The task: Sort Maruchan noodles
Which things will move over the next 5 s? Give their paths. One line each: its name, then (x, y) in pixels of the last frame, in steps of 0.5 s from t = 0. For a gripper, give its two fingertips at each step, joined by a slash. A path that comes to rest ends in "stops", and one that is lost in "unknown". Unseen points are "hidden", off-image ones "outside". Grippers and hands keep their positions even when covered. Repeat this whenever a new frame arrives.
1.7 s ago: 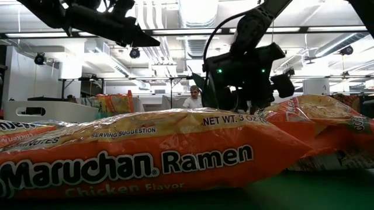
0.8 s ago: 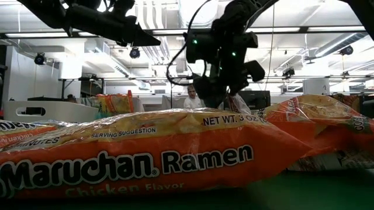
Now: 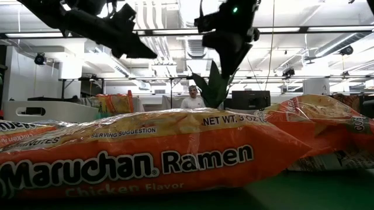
blue and yellow ramen packet: hidden hidden hidden hidden hidden hidden hidden hidden (181, 109) (157, 77) (107, 58)
robot's left gripper: (155, 57)/(156, 57) (157, 49)/(156, 47) (156, 47)/(156, 45) (157, 44)/(157, 42) (161, 86)/(161, 84) (162, 115)/(164, 108) (168, 128)/(178, 114) (178, 134)/(185, 123) (182, 117)/(182, 116) (155, 66)/(155, 65) (103, 48)/(104, 48)
robot's right gripper: (227, 79)/(232, 76) (273, 75)/(273, 76) (349, 123)/(349, 123) (243, 113)/(243, 113) (228, 125)/(228, 125) (219, 138)/(219, 138) (223, 143)/(223, 143) (222, 142)/(222, 142) (220, 118)/(220, 118) (220, 57)/(220, 57) (217, 45)/(217, 45)

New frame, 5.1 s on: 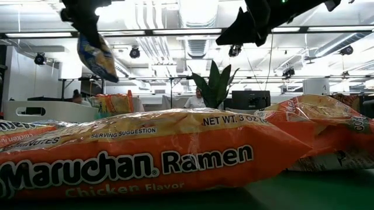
blue and yellow ramen packet: (97, 57) (76, 78) (71, 98) hidden hidden (61, 114) (61, 114) (56, 116) (51, 117) stops
robot's left gripper: (98, 47)/(98, 47) (76, 66)/(76, 66) (75, 95)/(76, 96) (77, 106)/(77, 107) (78, 110)/(80, 112) (74, 111)/(79, 115) (75, 105)/(79, 107) (115, 72)/(117, 67) (147, 33)/(145, 26) (144, 44)/(142, 38) (146, 55)/(146, 48)
robot's right gripper: (216, 43)/(216, 43) (207, 22)/(207, 22) (208, 25)/(208, 25) (208, 26)/(208, 26) (208, 26)/(208, 26) (208, 26)/(208, 26) (208, 26)/(208, 26) (209, 46)/(209, 46) (207, 92)/(207, 92) (204, 128)/(204, 128) (195, 108)/(195, 108)

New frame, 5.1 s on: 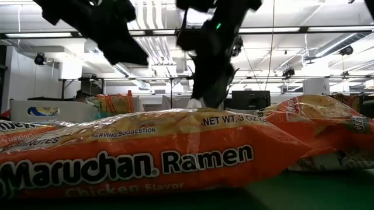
dark red ramen packet: hidden hidden hidden hidden hidden hidden hidden (192, 109) (212, 91) (241, 82) (255, 90)
robot's left gripper: (147, 66)/(147, 60) (163, 113)/(164, 112) (174, 123)/(175, 124) (166, 132)/(166, 134) (162, 136)/(162, 138) (163, 135)/(164, 137) (166, 133)/(166, 135) (164, 124)/(163, 125) (159, 57)/(158, 54) (153, 31)/(151, 26) (154, 33)/(152, 28)
robot's right gripper: (197, 97)/(197, 97) (245, 109)/(245, 109) (240, 114)/(244, 115) (227, 108)/(241, 116) (215, 107)/(232, 118) (195, 120)/(213, 134) (183, 119)/(192, 127) (188, 114)/(189, 115) (208, 79)/(208, 79) (255, 67)/(255, 67) (260, 80)/(260, 80)

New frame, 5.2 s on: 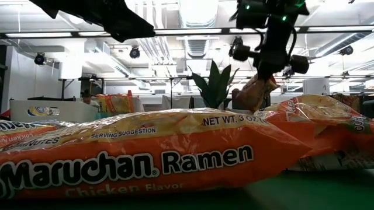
dark red ramen packet: (256, 95) (254, 107) (251, 114) (247, 111) (245, 110) (245, 110) (243, 111) stops
robot's left gripper: (154, 34)/(152, 29) (157, 45)/(155, 40) (159, 47)/(158, 43) (160, 47)/(158, 43) (160, 47)/(158, 43) (160, 47)/(158, 43) (160, 47)/(158, 43) (160, 47)/(158, 43) (159, 58)/(158, 54) (97, 109)/(96, 107) (79, 123)/(76, 126)
robot's right gripper: (260, 85)/(260, 85) (257, 101)/(256, 101) (255, 107)/(255, 107) (246, 100)/(246, 100) (245, 101)/(245, 101) (247, 105)/(242, 104) (246, 105)/(236, 103) (232, 83)/(222, 77) (218, 57)/(218, 58) (226, 64)/(223, 67) (216, 59)/(215, 61)

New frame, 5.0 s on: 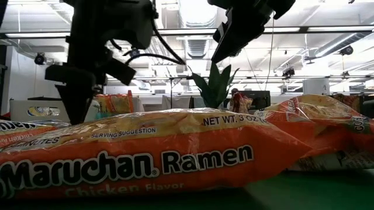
blue and yellow ramen packet: (71, 131) (92, 131) (99, 130) (102, 130) (102, 130) (102, 130) (102, 130) hidden hidden (123, 122) (124, 120)
robot's left gripper: (79, 123)/(76, 126) (129, 109)/(127, 110) (107, 131)/(105, 132) (147, 96)/(146, 96) (100, 107)/(97, 107) (74, 111)/(71, 111) (83, 126)/(81, 126) (86, 133)/(84, 132) (88, 136)/(85, 135) (89, 134)/(87, 134) (103, 88)/(101, 87)
robot's right gripper: (216, 59)/(215, 61) (221, 74)/(220, 76) (199, 69)/(198, 70) (187, 68)/(188, 70) (186, 68)/(192, 79) (185, 72)/(193, 86) (162, 96)/(172, 109) (149, 118)/(166, 133) (131, 109)/(144, 132) (135, 116)/(138, 123) (140, 118)/(141, 119)

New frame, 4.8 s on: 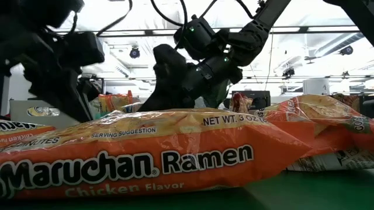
blue and yellow ramen packet: (124, 121) (123, 119) (127, 113) (129, 105) (127, 105) (123, 97) (114, 66) (93, 70) (70, 83) (71, 92) (78, 100)
robot's left gripper: (90, 123)/(88, 122) (118, 61)/(117, 56) (122, 78)/(118, 65) (127, 94)/(123, 81) (136, 100)/(131, 91) (129, 91)/(128, 90) (120, 49)/(120, 49) (93, 43)/(93, 43) (75, 68)/(75, 68) (78, 80)/(78, 80) (81, 89)/(82, 89)
robot's right gripper: (139, 118)/(139, 118) (141, 113)/(141, 113) (143, 106)/(144, 106) (142, 96)/(142, 96) (142, 96)/(142, 96) (144, 93)/(147, 87) (165, 49)/(168, 46) (180, 40)/(184, 40) (182, 58)/(187, 57) (183, 59)/(187, 58) (184, 62)/(189, 61)

